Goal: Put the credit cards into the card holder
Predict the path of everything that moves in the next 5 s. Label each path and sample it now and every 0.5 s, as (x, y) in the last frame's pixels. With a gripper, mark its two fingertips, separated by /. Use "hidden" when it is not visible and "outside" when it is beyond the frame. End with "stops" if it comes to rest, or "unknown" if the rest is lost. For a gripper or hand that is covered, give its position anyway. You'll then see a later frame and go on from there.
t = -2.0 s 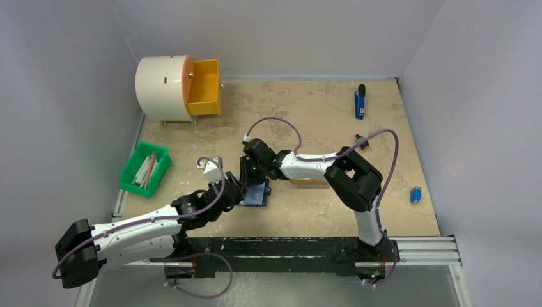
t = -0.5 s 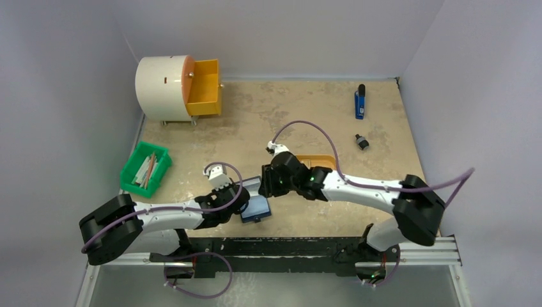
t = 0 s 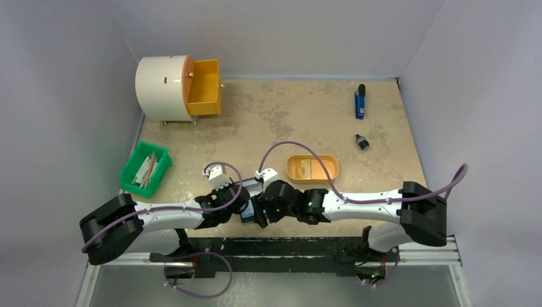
blue card holder: (252, 200) (252, 202) (253, 197) (256, 193) (257, 191) (256, 191) (258, 190) (258, 191) (256, 192) stops
robot's left gripper: (241, 192)/(242, 192) (241, 194)/(242, 193) (242, 195)/(242, 195) (245, 195)/(246, 195) (244, 191)/(255, 188) (247, 193)/(262, 191) (251, 192)/(256, 191) (249, 192)/(253, 192) (248, 193)/(251, 192) (243, 193)/(250, 191) (238, 189)/(250, 186)
robot's right gripper: (254, 219)/(268, 209) (253, 220)/(265, 212) (276, 218)/(280, 216) (280, 197)/(282, 197) (279, 196)/(280, 196) (278, 195)/(279, 195) (278, 194)/(279, 194) (269, 185)/(274, 183) (262, 195)/(264, 195) (259, 193)/(260, 193) (257, 192)/(259, 192)

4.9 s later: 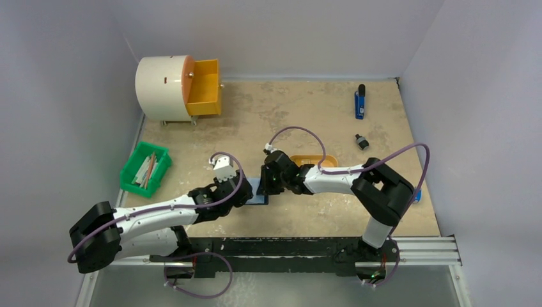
robot's left gripper: (238, 190)/(250, 187) (236, 190)/(249, 186) (231, 185)/(243, 181) (243, 181)/(247, 180) (245, 180)/(248, 179) (235, 185)/(235, 184) (238, 194)/(239, 194) (233, 198)/(233, 197) (234, 196)/(235, 196) (234, 196)/(235, 196) (238, 197)/(239, 197)
robot's right gripper: (257, 193)/(259, 192) (249, 185)/(253, 185) (239, 184)/(243, 184) (238, 186)/(242, 185) (239, 183)/(243, 183) (236, 187)/(241, 187) (237, 188)/(241, 187) (242, 190)/(246, 190) (247, 185)/(253, 184) (252, 215)/(256, 213) (260, 202)/(264, 201)

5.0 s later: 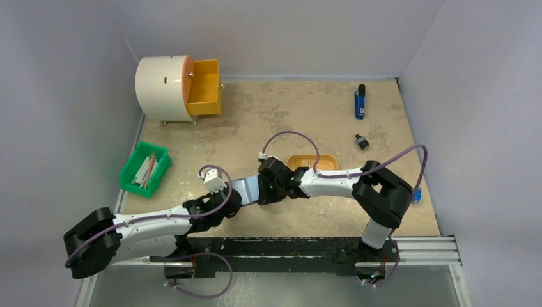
robot's right gripper: (260, 202)/(265, 201) (265, 190)/(275, 188) (298, 158)/(314, 161) (302, 166)/(317, 170) (303, 167)/(314, 169) (301, 165)/(313, 167) (305, 165)/(312, 166) (309, 166)/(312, 167) stops

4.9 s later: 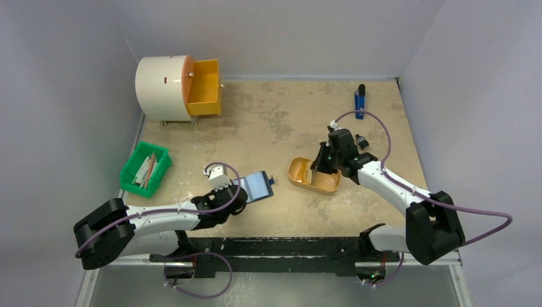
gold credit card: (307, 172) (307, 170) (305, 165) (287, 167) (264, 181) (258, 181) (257, 186) (254, 188) (253, 188) (249, 190) (246, 191)
robot's left gripper: (240, 195)/(241, 194) (240, 195)/(241, 194) (240, 192)/(241, 191) (239, 189)/(241, 188) (233, 189)/(235, 188) (227, 196)/(229, 195) stops
robot's right gripper: (312, 167)/(312, 167) (313, 162)/(313, 162) (310, 158)/(310, 158) (292, 161)/(292, 161) (266, 174)/(267, 174) (259, 171)/(259, 171) (259, 178)/(259, 178) (257, 179)/(257, 179) (257, 180)/(257, 180) (253, 183)/(253, 183) (250, 182)/(250, 182)

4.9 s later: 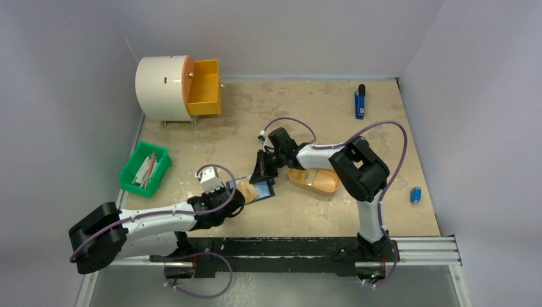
blue card holder: (253, 188) (253, 189) (253, 191) (254, 192) (255, 192) (256, 193) (256, 197) (257, 200) (259, 202) (260, 200) (260, 195)
gold credit card: (246, 191) (246, 191) (246, 192) (246, 191) (247, 191) (248, 193) (248, 197) (248, 200) (251, 202) (253, 200) (254, 197)
robot's left gripper: (228, 197)/(229, 196) (228, 197)/(228, 196) (228, 197)/(228, 196) (228, 197)/(229, 196) (229, 196)/(230, 196) (229, 196)/(230, 196) (230, 196)/(230, 196) (230, 196)/(231, 195) (230, 196)/(231, 195) (228, 196)/(231, 195) (240, 196)/(244, 194)
robot's right gripper: (250, 182)/(250, 182) (251, 181)/(251, 181) (248, 183)/(248, 183) (251, 186)/(251, 186) (252, 182)/(252, 182) (250, 183)/(252, 184) (249, 188)/(252, 189) (250, 193)/(251, 193) (253, 195)/(253, 195) (259, 195)/(259, 195) (256, 188)/(257, 188)

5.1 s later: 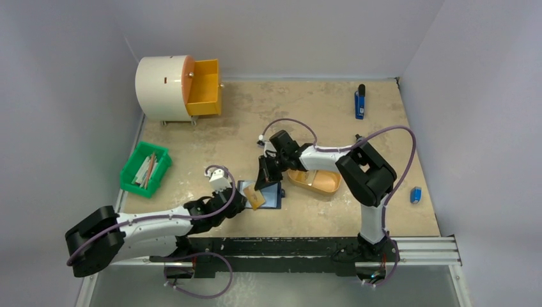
gold credit card: (254, 197) (257, 196) (260, 195) (263, 195) (263, 197) (263, 198) (264, 198) (264, 193) (263, 188) (259, 187) (256, 187)
robot's right gripper: (256, 188)/(256, 188) (259, 187)/(259, 187) (264, 186)/(264, 186) (265, 187)/(266, 187) (266, 189)/(269, 189) (268, 194)/(269, 194) (271, 195)/(272, 195) (269, 187)/(269, 187) (268, 184)/(268, 184) (263, 186)/(263, 186) (261, 184)/(261, 184)

